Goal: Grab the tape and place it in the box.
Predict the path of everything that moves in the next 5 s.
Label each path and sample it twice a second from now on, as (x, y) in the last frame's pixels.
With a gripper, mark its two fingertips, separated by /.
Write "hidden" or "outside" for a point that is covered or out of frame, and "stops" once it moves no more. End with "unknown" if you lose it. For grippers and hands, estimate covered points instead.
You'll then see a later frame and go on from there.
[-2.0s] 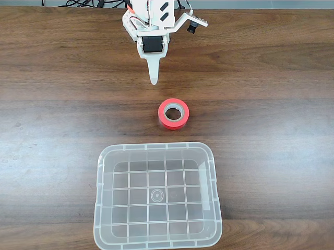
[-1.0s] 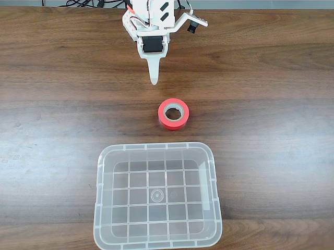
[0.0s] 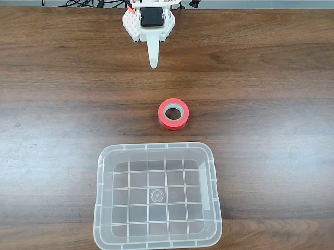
red tape roll: (173, 114) (173, 114) (173, 114) (173, 114) (173, 114) (173, 113) (172, 113) (173, 104) (175, 86) (166, 103) (166, 150)
gripper: (154, 69)/(154, 69) (154, 67)/(154, 67) (170, 95)/(170, 95) (168, 101)/(168, 101) (166, 97)/(171, 108) (166, 102)/(170, 111) (166, 102)/(167, 105) (168, 92)/(169, 95) (169, 74)/(171, 77) (161, 92)/(162, 95) (162, 160)/(163, 164)

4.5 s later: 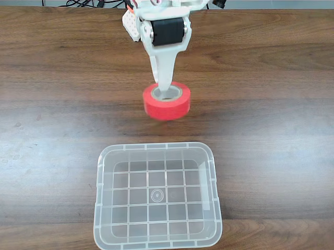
red tape roll: (166, 100) (166, 147) (166, 193) (172, 198) stops
gripper: (161, 88)/(162, 91) (162, 157)/(163, 161) (162, 172)/(165, 180) (161, 172)/(165, 183) (152, 157)/(153, 158) (151, 98)/(151, 98) (149, 59)/(149, 59) (151, 82)/(151, 82) (151, 85)/(151, 85) stops

